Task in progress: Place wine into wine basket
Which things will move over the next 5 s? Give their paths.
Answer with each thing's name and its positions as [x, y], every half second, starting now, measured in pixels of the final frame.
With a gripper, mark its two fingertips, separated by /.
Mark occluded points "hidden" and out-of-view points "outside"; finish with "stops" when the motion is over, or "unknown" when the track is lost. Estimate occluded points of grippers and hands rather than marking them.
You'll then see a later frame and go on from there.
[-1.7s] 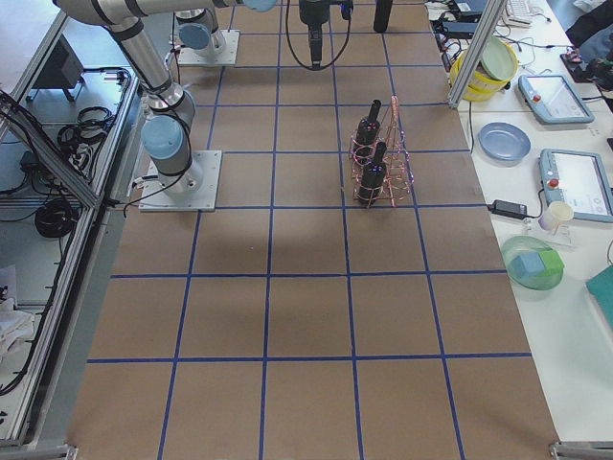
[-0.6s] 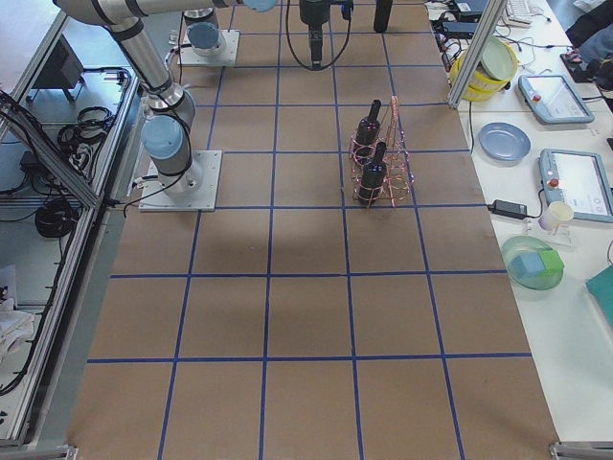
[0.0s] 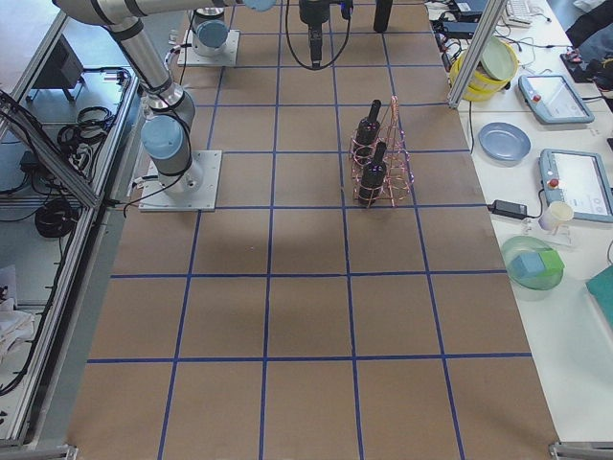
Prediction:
dark wine bottle: [382, 10] [382, 10] [382, 10] [382, 10] [382, 10] [382, 10] [382, 10] [382, 10] [380, 11] [377, 14] [370, 25]

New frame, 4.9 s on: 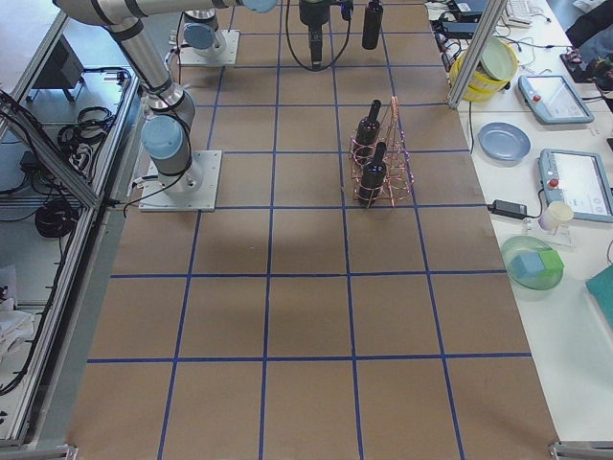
dark wine bottle: [372, 22] [361, 46] [351, 66] [344, 73] [341, 74] [337, 76] [334, 77] stops
robot's left gripper: outside [365, 19]/[367, 24] [354, 38]/[355, 43] [349, 43]/[350, 47] [345, 47]/[346, 51] [342, 47]/[343, 52] [340, 47]/[341, 52] [341, 47]/[342, 52] [341, 49]/[342, 53] [341, 49]/[341, 54] [340, 43]/[341, 55]

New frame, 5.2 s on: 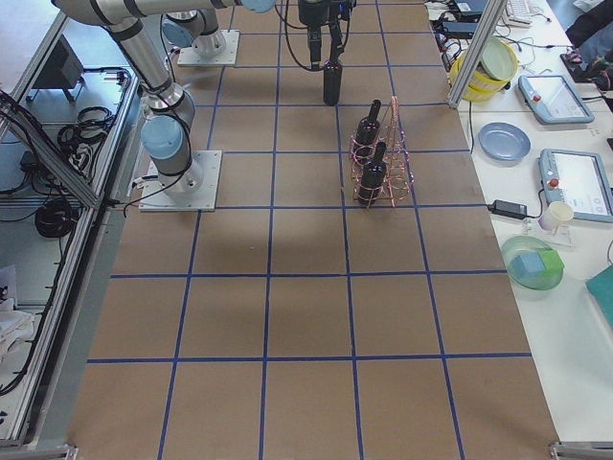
robot's left gripper: [340, 41]/[342, 53] [341, 18]/[343, 31] outside outside outside outside stops
robot's right gripper: [315, 52]/[316, 71] [316, 52]/[316, 71] [328, 44]/[325, 64] [332, 32]/[329, 50] [336, 30]/[333, 45] [338, 34]/[335, 48] [338, 42]/[335, 56] [337, 50]/[334, 63] [335, 52]/[334, 62] [335, 54]/[334, 59] [335, 42]/[335, 47]

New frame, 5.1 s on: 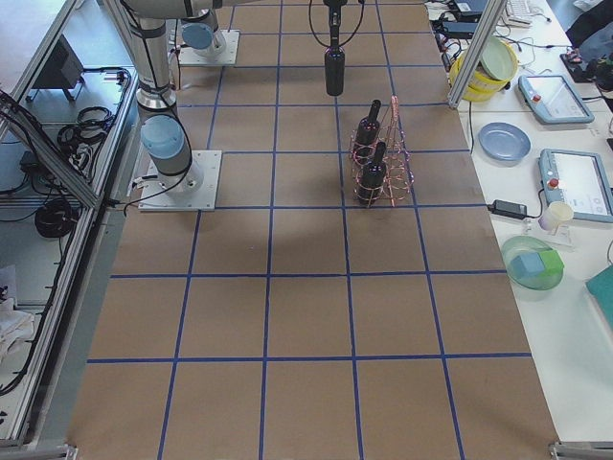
dark wine bottle: [334, 67] [342, 81] [350, 94] [359, 107] [375, 118] [375, 125] [374, 133] [374, 138] [373, 143] [370, 148] [368, 152]
robot's right gripper: [335, 41]/[335, 46] [330, 43]/[331, 49] [335, 62]/[337, 68] [360, 73]/[363, 79] [376, 87]/[379, 93] [377, 96]/[380, 102] [376, 99]/[380, 106] [378, 102]/[381, 108] [376, 111]/[379, 117] [378, 126]/[382, 133] [377, 128]/[381, 135]

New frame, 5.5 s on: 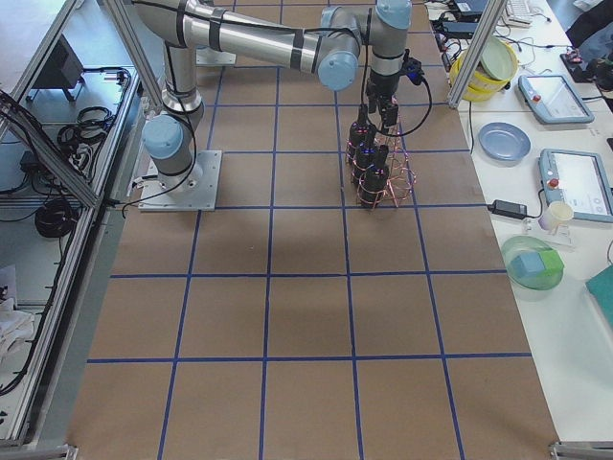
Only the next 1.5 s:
robot's right gripper: [373, 114]/[384, 133] [350, 84]/[361, 102] [327, 56]/[333, 73] [323, 41]/[326, 57]

